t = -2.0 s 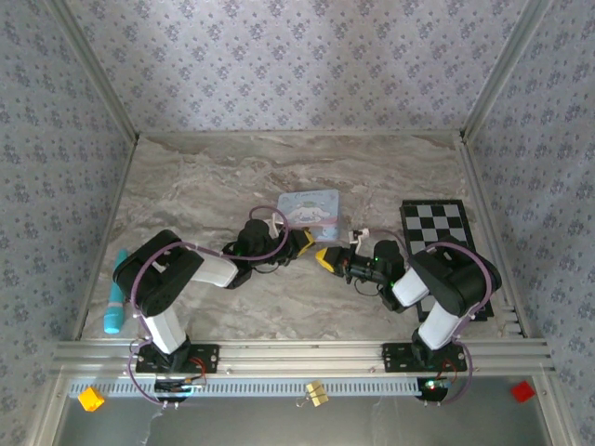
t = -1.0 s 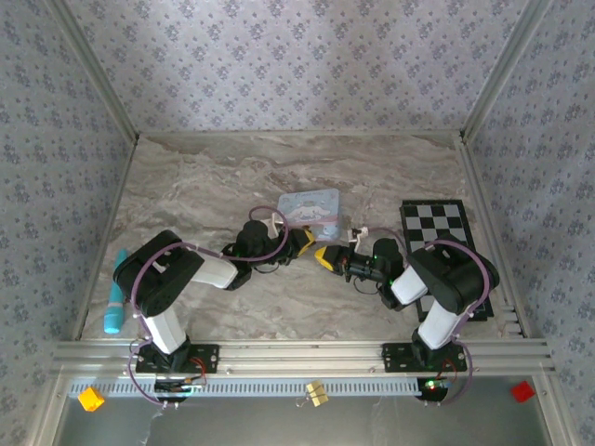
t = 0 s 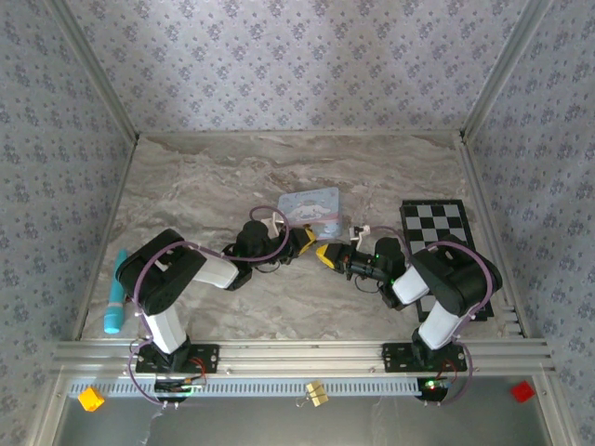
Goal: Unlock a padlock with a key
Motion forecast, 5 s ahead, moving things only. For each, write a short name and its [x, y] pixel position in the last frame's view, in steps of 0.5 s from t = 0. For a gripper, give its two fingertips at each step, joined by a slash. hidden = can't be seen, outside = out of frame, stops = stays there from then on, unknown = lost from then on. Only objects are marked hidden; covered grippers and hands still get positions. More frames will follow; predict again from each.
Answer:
light blue cartoon tin box: [311, 214] [311, 214] [312, 212] [312, 210] [314, 212] [318, 215] [322, 220] [321, 226] [319, 230] [314, 237] [313, 236]
small black padlock: [311, 233] [312, 232] [312, 229] [312, 226] [313, 226] [314, 230] [316, 240] [310, 248] [305, 253] [300, 259] [300, 259]
small silver key: [315, 249] [315, 248] [316, 243] [316, 239] [316, 237] [317, 239] [321, 247] [318, 255] [311, 261] [306, 267] [305, 267]
robot's left gripper: [314, 237]/[315, 235] [315, 237]/[316, 235] [315, 232]/[316, 230] [315, 227]/[316, 225] [317, 228]/[318, 226] [317, 231]/[318, 229] [320, 242]/[321, 240] [312, 250]/[314, 248] [307, 254]/[309, 252] [301, 261]/[303, 259] [302, 262]/[304, 259]
robot's right gripper: [317, 252]/[317, 253] [318, 251]/[318, 251] [317, 246]/[317, 246] [317, 241]/[317, 241] [321, 238]/[321, 238] [316, 240]/[316, 240] [322, 245]/[325, 253] [324, 254]/[335, 248] [310, 288]/[319, 273] [300, 278]/[308, 265] [301, 277]/[306, 268]

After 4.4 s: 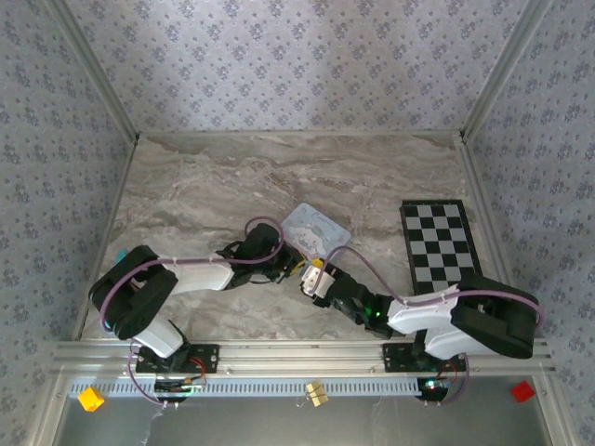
robot's left gripper: [302, 261]/[304, 258] [302, 262]/[304, 259] [301, 262]/[303, 259] [300, 262]/[302, 259] [297, 263]/[299, 261] [297, 263]/[299, 260] [297, 262]/[299, 260] [299, 263]/[301, 260] [300, 254]/[302, 252] [302, 258]/[304, 254] [268, 251]/[286, 237]
robot's right gripper: [302, 280]/[310, 265] [301, 278]/[307, 268] [300, 273]/[305, 265] [302, 280]/[308, 271] [299, 278]/[303, 272] [298, 276]/[301, 271] [298, 274]/[302, 269] [298, 272]/[300, 269] [303, 263]/[303, 263] [304, 267]/[304, 267] [315, 266]/[315, 266]

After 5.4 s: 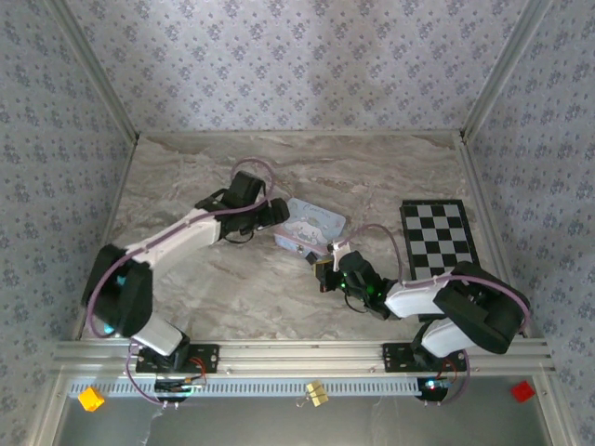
light blue cartoon tin box: [310, 228] [315, 225] [323, 223] stops
small black padlock: [310, 256] [315, 254] [322, 253] [327, 255] [325, 255] [322, 254] [322, 253] [322, 252] [325, 253] [328, 250] [338, 250]
small silver key: [314, 265] [319, 264] [326, 264] [329, 266] [324, 265] [316, 262] [314, 260] [312, 258] [317, 258] [320, 255] [333, 256]
robot's left gripper: [259, 221]/[284, 212] [267, 231]/[291, 223] [283, 233]/[305, 222] [287, 234]/[309, 223] stops
robot's right gripper: [315, 266]/[315, 266] [320, 263]/[321, 263] [326, 266]/[327, 266] [327, 267]/[331, 266] [321, 265]/[328, 263] [319, 263]/[326, 261] [314, 261]/[326, 258] [315, 253]/[318, 252] [326, 256]/[327, 256] [330, 252]/[331, 252] [340, 251]/[341, 251]

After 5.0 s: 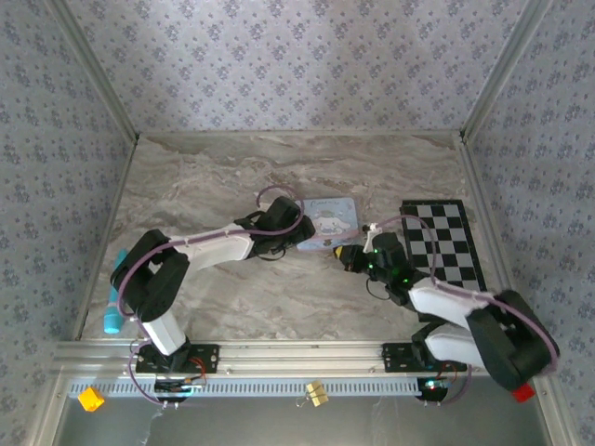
light blue cartoon tin box: [327, 224] [326, 224] [325, 223] [325, 222] [324, 221] [318, 210] [315, 205] stops
small black padlock: [338, 250] [356, 265] [368, 280] [369, 286] stops
small silver key: [333, 256] [350, 269] [361, 284] [360, 292] stops
robot's left gripper: [287, 238]/[309, 227] [275, 233]/[306, 239] [285, 224]/[313, 241] [301, 222]/[327, 242] [303, 219]/[329, 239] [292, 206]/[318, 224] [274, 203]/[305, 219] [184, 211]/[222, 207] [148, 221]/[183, 212] [165, 218]/[198, 215] [160, 216]/[192, 210]
robot's right gripper: [339, 251]/[340, 251] [360, 260]/[362, 260] [369, 280]/[370, 281] [368, 288]/[370, 288] [363, 285]/[370, 287] [363, 280]/[376, 284] [372, 263]/[387, 266] [398, 231]/[423, 236] [414, 222]/[440, 227] [388, 222]/[414, 218] [390, 218]/[416, 214]

